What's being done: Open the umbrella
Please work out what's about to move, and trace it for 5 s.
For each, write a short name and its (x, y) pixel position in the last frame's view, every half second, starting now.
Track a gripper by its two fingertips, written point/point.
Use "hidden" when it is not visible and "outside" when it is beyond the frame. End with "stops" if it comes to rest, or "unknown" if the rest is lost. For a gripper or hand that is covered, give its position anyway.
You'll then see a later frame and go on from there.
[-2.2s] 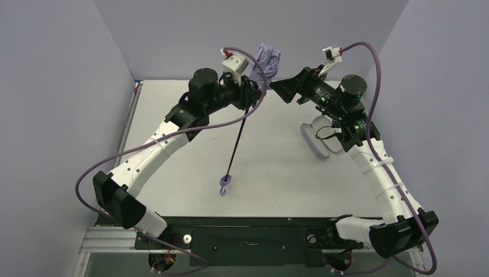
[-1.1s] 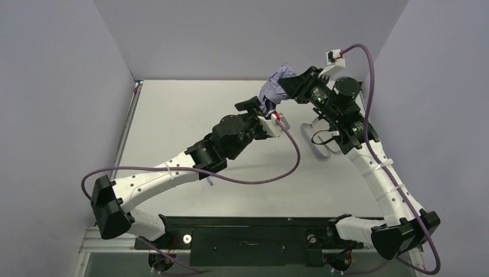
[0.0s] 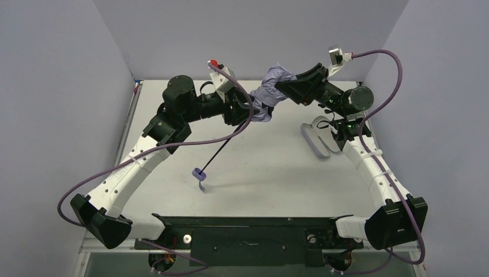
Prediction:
lavender folding umbrella with black lining: (256, 108) (254, 116) (254, 119) (254, 119) (256, 119) (257, 116) (259, 115) (259, 110) (258, 103) stops
robot's left gripper: (256, 100)/(260, 109) (252, 97)/(255, 106) (252, 96)/(256, 108) (254, 106)/(256, 111) (260, 109)/(261, 110) (261, 106)/(261, 106) (264, 109)/(264, 109) (275, 122)/(275, 122) (270, 121)/(275, 138) (237, 96)/(250, 113) (235, 99)/(246, 118)
robot's right gripper: (275, 85)/(276, 83) (269, 95)/(270, 93) (266, 99)/(267, 96) (266, 99)/(267, 96) (268, 98)/(269, 96) (269, 95)/(271, 93) (270, 93)/(272, 92) (272, 88)/(274, 86) (274, 84)/(276, 82) (279, 81)/(281, 81) (276, 78)/(278, 77)

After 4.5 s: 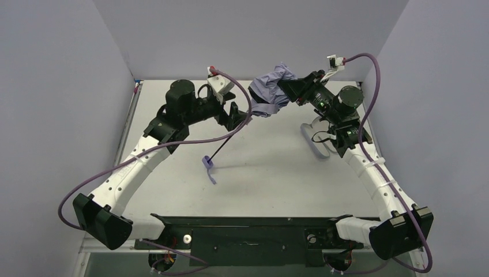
lavender folding umbrella with black lining: (259, 103) (260, 100) (259, 101) (264, 95) (266, 89) (270, 81) (270, 81) (265, 85) (266, 101) (268, 118) (271, 133)
robot's left gripper: (237, 97)/(249, 114) (235, 99)/(246, 118) (244, 112)/(245, 113) (265, 139)/(266, 150) (233, 103)/(247, 119) (231, 92)/(247, 106) (232, 87)/(243, 106) (230, 95)/(230, 95) (228, 100)/(228, 100) (230, 104)/(230, 104) (237, 106)/(237, 106)
robot's right gripper: (279, 81)/(281, 81) (276, 78)/(278, 77) (273, 81)/(275, 80) (278, 75)/(281, 74) (290, 64)/(292, 64) (295, 60)/(297, 61) (296, 60)/(298, 61) (293, 68)/(294, 69) (307, 85)/(316, 87) (292, 97)/(302, 88) (254, 123)/(259, 112)

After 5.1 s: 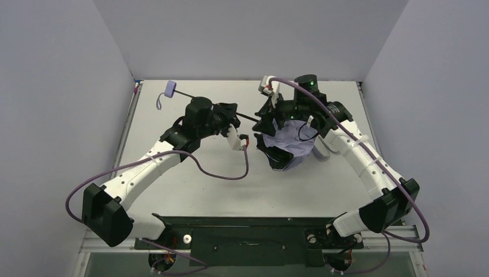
lavender folding umbrella with black lining: (271, 135) (270, 140) (270, 131) (266, 114) (257, 109) (253, 111) (251, 113) (245, 114) (246, 130) stops
robot's left gripper: (238, 106)/(238, 106) (240, 109)/(240, 109) (240, 94)/(238, 115) (221, 72)/(240, 94) (232, 61)/(249, 66) (242, 60)/(248, 62) (244, 57)/(246, 58) (244, 63)/(244, 63) (257, 102)/(257, 102) (251, 106)/(251, 106) (243, 92)/(244, 92)
robot's right gripper: (252, 127)/(257, 116) (254, 129)/(254, 129) (257, 125)/(257, 124) (259, 85)/(259, 85) (248, 85)/(249, 84) (243, 89)/(243, 89) (241, 92)/(241, 92) (249, 95)/(255, 88) (267, 101)/(274, 94) (255, 129)/(261, 122) (256, 148)/(262, 141)

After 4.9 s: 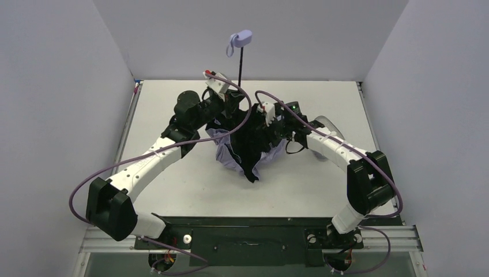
lavender folding umbrella with black lining: (245, 133) (248, 133) (254, 133) (255, 135) (259, 135) (264, 133) (265, 132) (261, 140) (258, 138) (255, 134) (251, 132)
robot's left gripper: (244, 93)/(245, 93) (241, 91)/(241, 91) (246, 89)/(246, 89) (248, 92)/(249, 92) (245, 110)/(245, 110) (247, 104)/(248, 104) (249, 99)/(249, 99) (217, 96)/(232, 107) (220, 113)/(233, 120) (204, 126)/(204, 126) (181, 119)/(191, 118)
robot's right gripper: (255, 147)/(260, 140) (279, 154)/(284, 143) (247, 118)/(251, 114) (249, 122)/(253, 120) (262, 122)/(272, 117) (261, 112)/(270, 104) (237, 112)/(242, 106) (239, 110)/(239, 110) (242, 106)/(242, 105) (244, 102)/(245, 101) (246, 99)/(246, 99)

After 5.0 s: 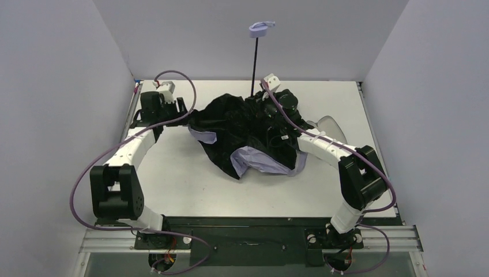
lavender folding umbrella with black lining: (251, 132) (246, 128) (239, 129) (240, 123) (235, 123) (234, 121) (235, 127) (234, 136) (232, 139) stops
robot's left gripper: (181, 117)/(191, 116) (227, 105)/(235, 112) (203, 118)/(210, 124) (183, 122)/(192, 128) (200, 76)/(208, 83) (233, 104)/(234, 104) (239, 135)/(239, 135) (234, 142)/(236, 141) (231, 142)/(235, 141) (222, 136)/(229, 134) (210, 128)/(217, 125)
robot's right gripper: (246, 99)/(246, 98) (242, 93)/(243, 93) (241, 93)/(242, 93) (244, 84)/(244, 84) (237, 90)/(237, 90) (236, 85)/(237, 85) (236, 92)/(236, 91) (232, 99)/(245, 93) (249, 106)/(255, 105) (241, 126)/(245, 125) (250, 136)/(255, 133)

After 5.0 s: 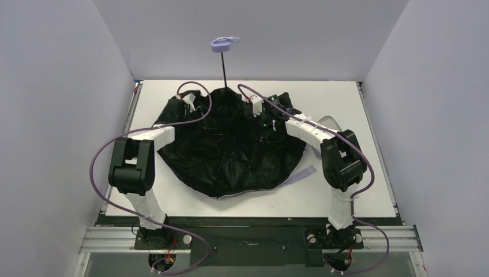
robot's left gripper: (209, 129)/(215, 127) (201, 134)/(206, 132) (216, 109)/(220, 108) (214, 119)/(219, 116) (203, 122)/(210, 116) (196, 117)/(203, 113) (197, 143)/(203, 138) (188, 151)/(196, 143) (178, 118)/(194, 118) (163, 88)/(182, 90) (184, 105)/(201, 108)
robot's right gripper: (250, 136)/(255, 134) (257, 139)/(262, 137) (242, 99)/(246, 99) (241, 115)/(246, 115) (250, 125)/(261, 126) (242, 117)/(251, 118) (242, 136)/(249, 135) (259, 149)/(267, 147) (254, 105)/(268, 94) (239, 99)/(249, 72) (253, 107)/(246, 83)

